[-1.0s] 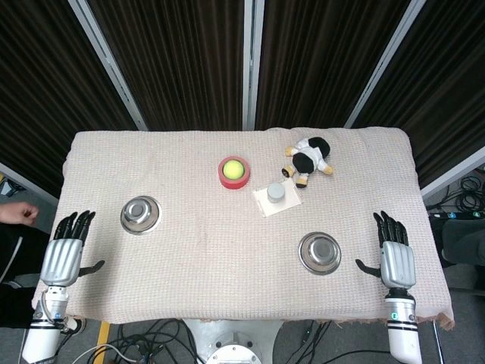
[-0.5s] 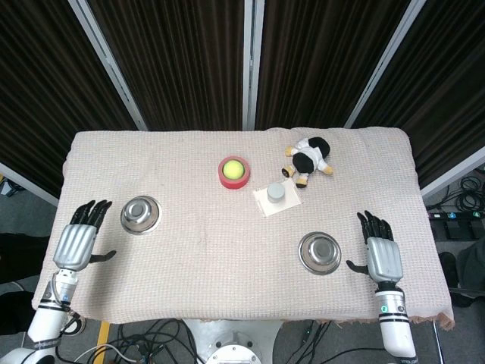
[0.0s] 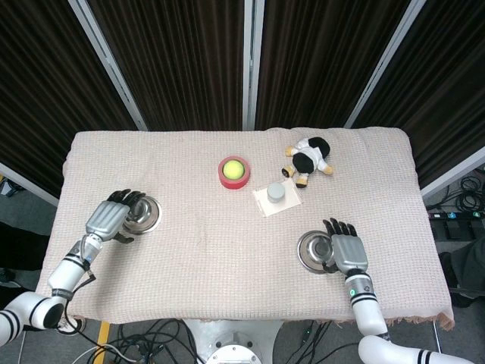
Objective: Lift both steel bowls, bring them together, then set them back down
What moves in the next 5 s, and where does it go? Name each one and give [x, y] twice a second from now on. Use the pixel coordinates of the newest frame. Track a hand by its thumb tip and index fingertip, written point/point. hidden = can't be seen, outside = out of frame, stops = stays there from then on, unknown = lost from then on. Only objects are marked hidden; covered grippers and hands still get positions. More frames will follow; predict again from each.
steel bowl: [141, 215] [141, 215] [140, 216] [140, 217] [138, 177] [174, 186] [214, 199] [204, 187] [190, 185] [158, 191] [143, 205]
steel bowl: [318, 252] [318, 250] [317, 248] [321, 245] [323, 208] [299, 191] [242, 194] [242, 187] [259, 189] [295, 211] [321, 238]
left robot hand: [133, 240]/[145, 194] [132, 234]/[147, 193] [136, 230]/[146, 198] [134, 230]/[144, 199] [141, 200]/[128, 158] [180, 209]/[168, 165] [216, 221]/[210, 178] [208, 209]/[199, 165] [192, 207]/[183, 164] [156, 212]/[155, 173] [136, 222]/[144, 188]
right robot hand: [324, 265]/[324, 220] [319, 265]/[315, 224] [315, 264]/[311, 224] [319, 261]/[318, 225] [313, 229]/[326, 187] [286, 214]/[305, 167] [234, 218]/[239, 172] [235, 209]/[240, 163] [251, 212]/[260, 166] [288, 234]/[300, 192] [316, 259]/[324, 221]

